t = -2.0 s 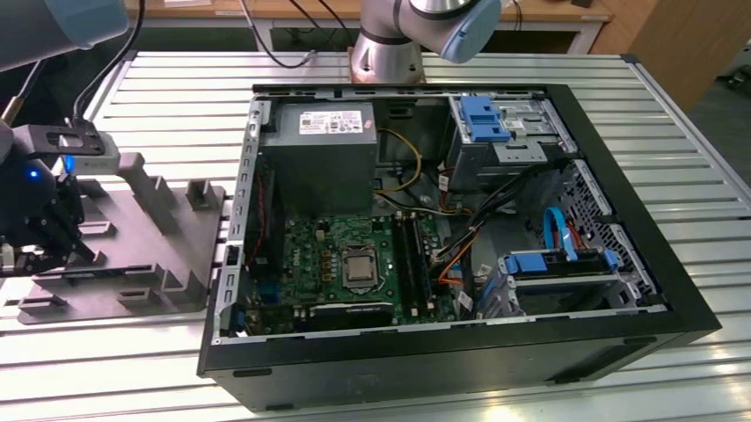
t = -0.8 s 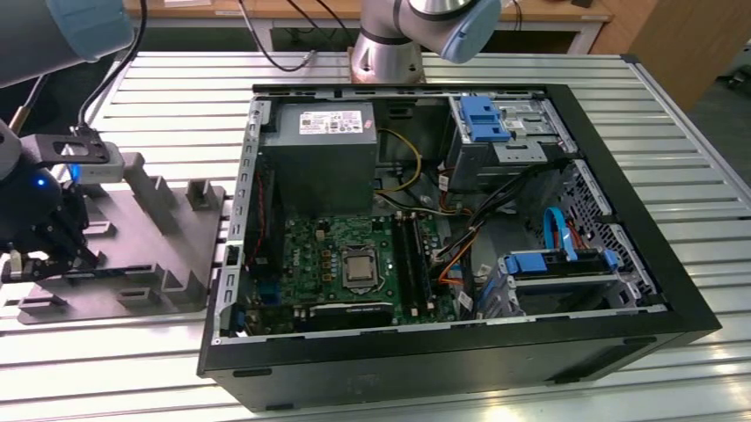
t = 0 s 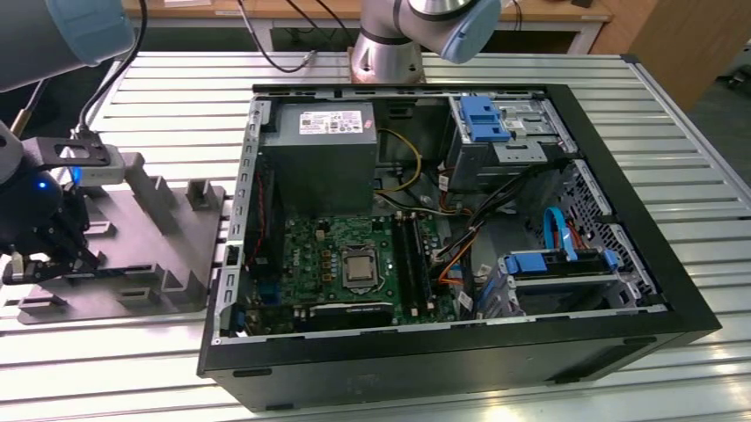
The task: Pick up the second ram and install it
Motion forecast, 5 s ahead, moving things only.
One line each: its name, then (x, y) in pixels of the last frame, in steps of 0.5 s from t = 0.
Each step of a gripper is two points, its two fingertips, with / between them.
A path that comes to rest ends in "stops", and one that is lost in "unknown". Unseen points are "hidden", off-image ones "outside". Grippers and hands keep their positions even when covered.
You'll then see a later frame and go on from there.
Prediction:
gripper: (94, 273)/(94, 274) (91, 274)/(91, 274) (91, 274)/(91, 274) (91, 274)/(91, 275) (94, 267)/(88, 282) stops

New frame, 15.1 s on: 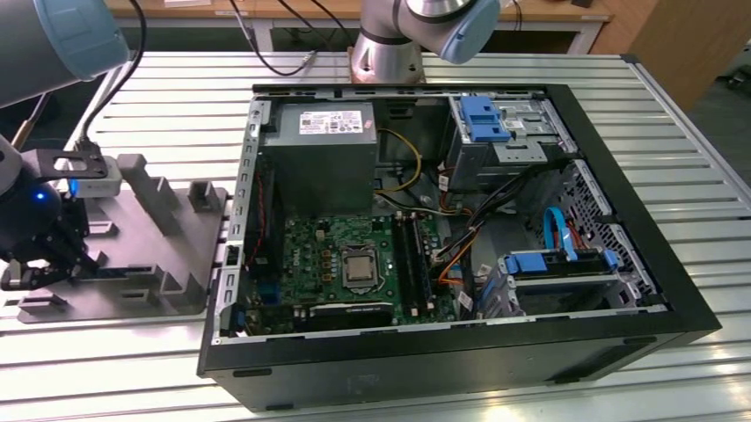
RAM stick: (96, 274) (96, 274) (95, 274) (92, 272) (88, 269) (84, 267) (79, 263) (74, 258) (69, 253) (63, 247) (58, 242)
gripper: (94, 277)/(93, 278) (94, 277)/(93, 278) (94, 277)/(93, 278) (91, 275)/(90, 276) (88, 272)/(87, 273) (84, 269)/(84, 270) (81, 266)/(80, 267) (75, 262)/(74, 263) (69, 256)/(68, 258) (62, 251)/(61, 252) (55, 245)/(54, 246)

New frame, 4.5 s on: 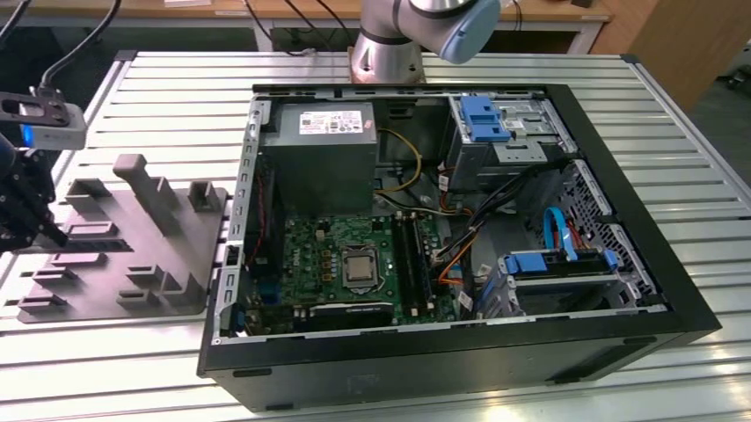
RAM stick: (63, 247) (58, 242) (53, 237) (48, 232) (42, 227) (36, 222) (29, 215) (22, 209) (16, 203) (9, 195) (4, 187)
gripper: (62, 251)/(61, 252) (55, 245)/(54, 246) (50, 242)/(50, 243) (45, 237)/(44, 238) (38, 232)/(37, 233) (31, 226)/(30, 227) (25, 221)/(24, 222) (17, 215)/(17, 216) (10, 208)/(9, 210) (1, 201)/(1, 202) outside

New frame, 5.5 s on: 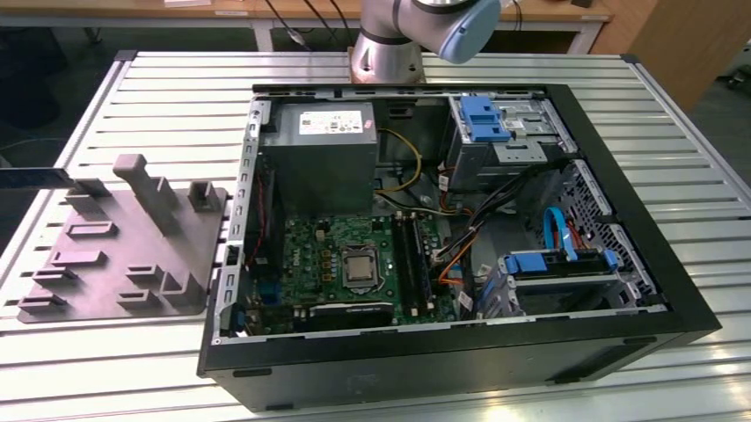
RAM stick: (0, 179) (0, 173) (0, 171) (0, 171) (0, 171) (4, 170) (19, 170) (36, 169) (55, 169) (73, 168) (93, 168)
gripper: outside outside outside outside outside outside (10, 176)/(9, 177) (28, 175)/(27, 176) (47, 174)/(46, 176) (66, 174)/(65, 175) (86, 173)/(85, 174)

